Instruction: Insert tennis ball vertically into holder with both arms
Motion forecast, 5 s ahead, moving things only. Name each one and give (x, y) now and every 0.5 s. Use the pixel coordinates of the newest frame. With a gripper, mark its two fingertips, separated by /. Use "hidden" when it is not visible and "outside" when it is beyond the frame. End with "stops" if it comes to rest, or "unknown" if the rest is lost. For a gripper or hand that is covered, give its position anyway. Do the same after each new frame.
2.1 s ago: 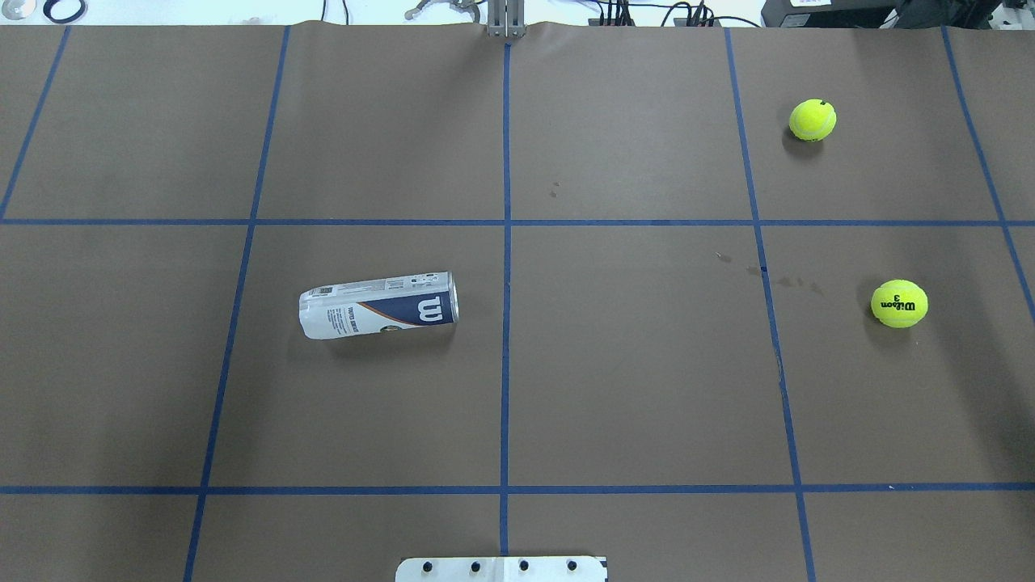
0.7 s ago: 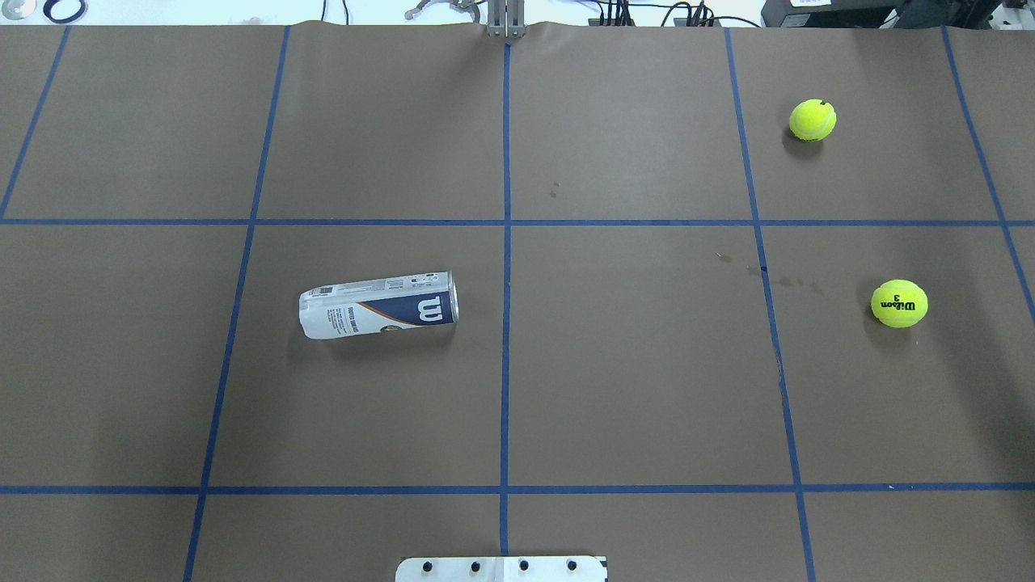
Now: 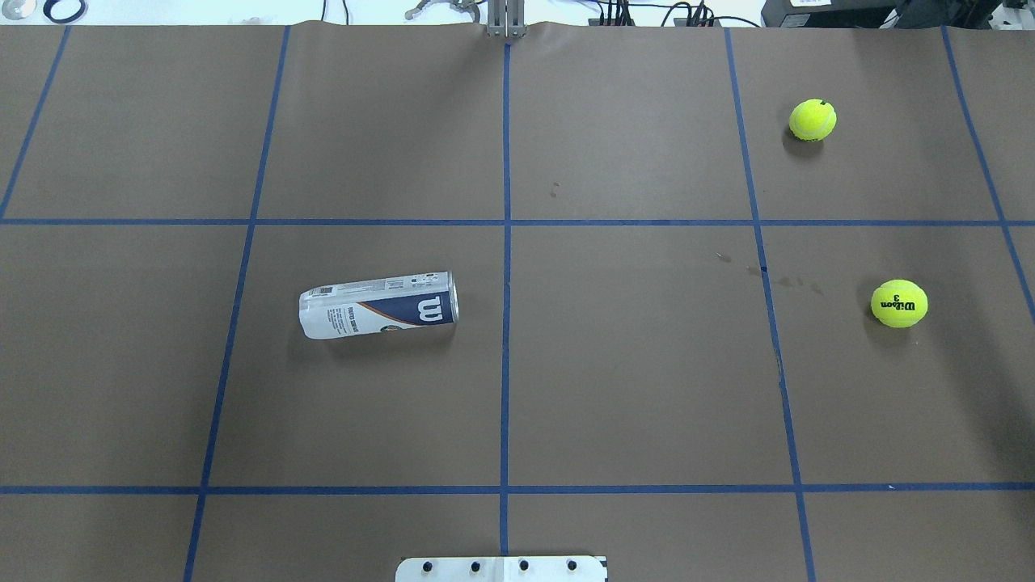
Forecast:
robot's left gripper: outside outside/(33, 228) (80, 189)/(119, 201) (119, 184)/(157, 195) (237, 191)/(271, 212) (320, 197)/(339, 247) (398, 216)/(414, 272) (429, 240)/(443, 295) (444, 258)/(454, 314) (444, 265)/(452, 322) (446, 268)/(453, 325)

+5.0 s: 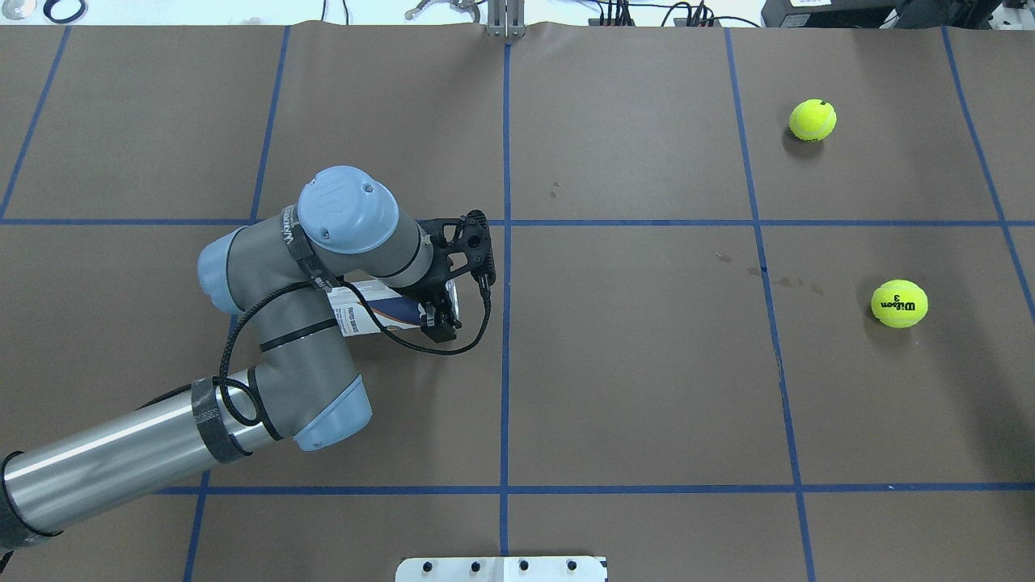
tennis ball can: (378, 306) (378, 306) (381, 304) (390, 299) (417, 280) (465, 251) (507, 231) (530, 209) (529, 237) (527, 258) (525, 278)
robot's left gripper: (446, 268)/(452, 325) (447, 270)/(454, 326) (446, 270)/(453, 325) (453, 273)/(459, 319) (484, 244)/(492, 295) (532, 192)/(554, 244) (549, 152)/(579, 198) (545, 126)/(578, 169) (536, 160)/(565, 203) (537, 188)/(565, 233) (534, 229)/(562, 282)

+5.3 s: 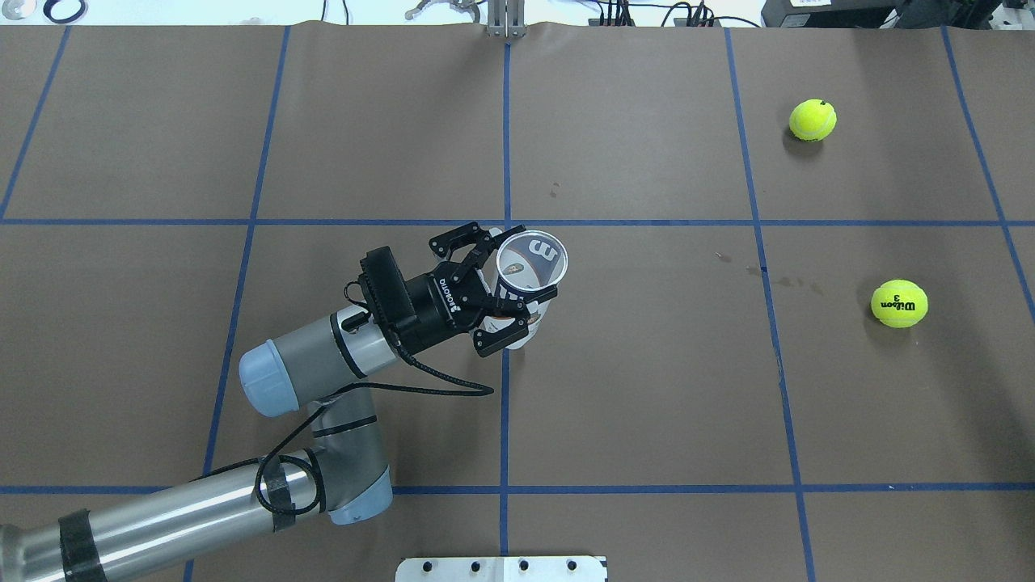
tennis ball can: (524, 289) (522, 301) (520, 313) (518, 320) stops
robot's left gripper: (529, 233)/(556, 286) (531, 248)/(558, 301) (531, 254)/(560, 313) (527, 251)/(560, 316) (509, 252)/(540, 317) (502, 256)/(533, 320) (491, 261)/(521, 325) (495, 261)/(526, 325) (489, 264)/(521, 329) stops
robot's right gripper: outside outside outside outside outside outside outside outside outside (1006, 251)/outside (919, 290)/(967, 275)

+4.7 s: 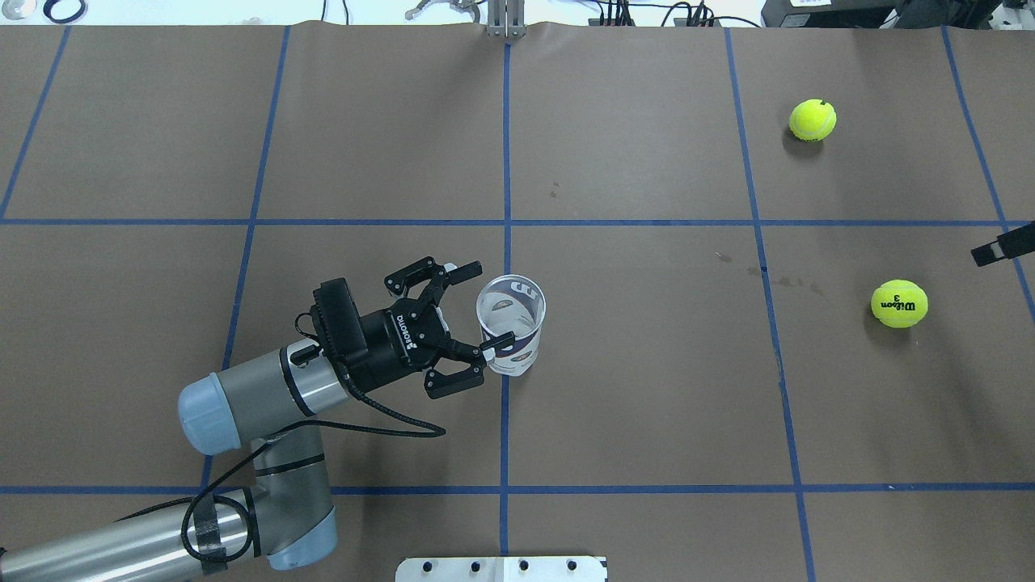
yellow Wilson tennis ball: (899, 304) (899, 304) (899, 304) (898, 304) (892, 302) (874, 295) (837, 274) (792, 256) (746, 238) (676, 232) (618, 224)
robot's left gripper: (483, 269)/(514, 334) (484, 268)/(515, 333) (484, 268)/(515, 333) (482, 269)/(514, 333) (482, 269)/(513, 333) (482, 270)/(513, 334) (482, 271)/(513, 335) (483, 277)/(514, 341) (489, 287)/(520, 351) stops
robot's right gripper: (967, 264)/(1011, 251) (903, 304)/(953, 288) (887, 323)/(937, 304) (874, 316)/(918, 299) (873, 312)/(907, 298) (857, 306)/(891, 293) (816, 281)/(852, 272) (780, 257)/(819, 250) (722, 239)/(765, 236) (651, 229)/(698, 232) (589, 221)/(639, 227)

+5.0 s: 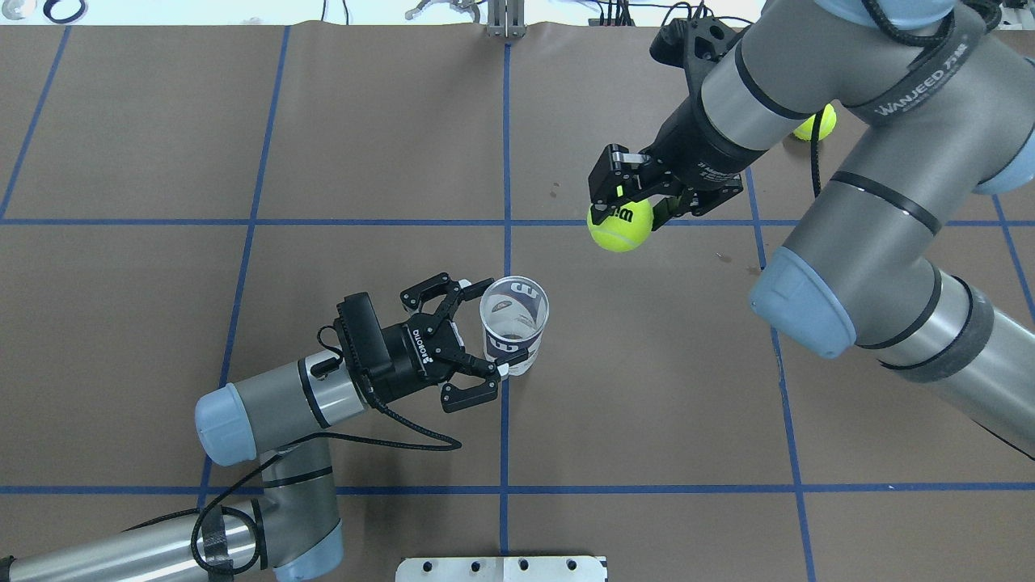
yellow Wilson tennis ball: (619, 223) (567, 245) (536, 269) (528, 284) (522, 297) (521, 303) (516, 314) (509, 327) stops
robot's right gripper: (591, 221)/(641, 227) (534, 242)/(587, 247) (507, 271)/(561, 274) (499, 284)/(554, 287) (493, 297)/(547, 298) (491, 301)/(546, 302) (482, 296)/(560, 298) (580, 246)/(653, 252) (734, 154)/(800, 153) (775, 109)/(834, 109) (798, 109)/(856, 106)

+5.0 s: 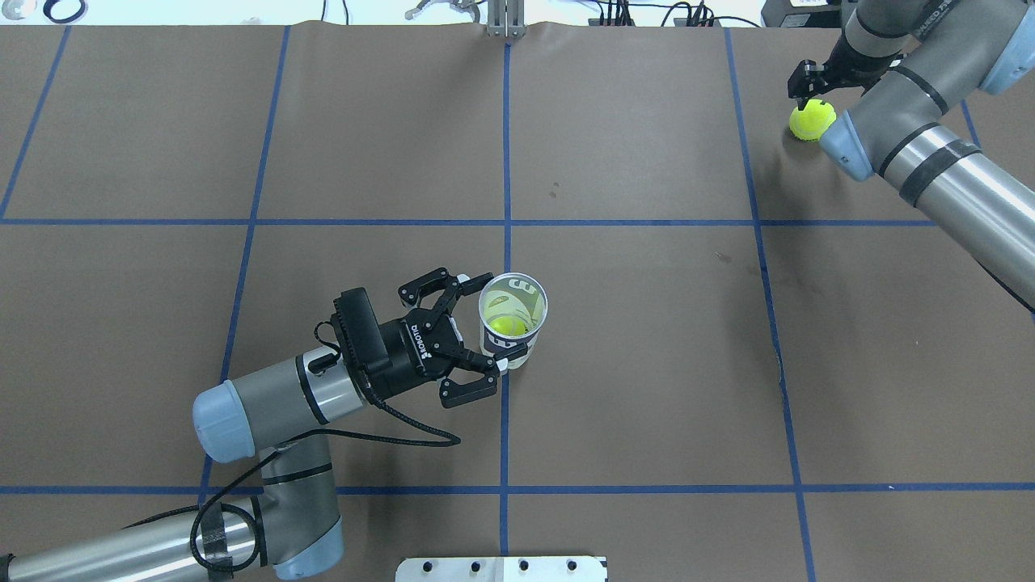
yellow tennis ball: (812, 120) (812, 120) (813, 119) (802, 110) (750, 110) (667, 172) (611, 220) (554, 268) (524, 296) (516, 306) (509, 315)
robot's right gripper: (798, 109)/(856, 106) (780, 118)/(836, 117) (787, 130)/(839, 129) (778, 114)/(818, 114) (715, 115)/(761, 120) (630, 178)/(681, 193) (546, 254)/(601, 272) (504, 287)/(561, 303) (480, 288)/(537, 304) (473, 284)/(530, 299) (466, 283)/(543, 303)

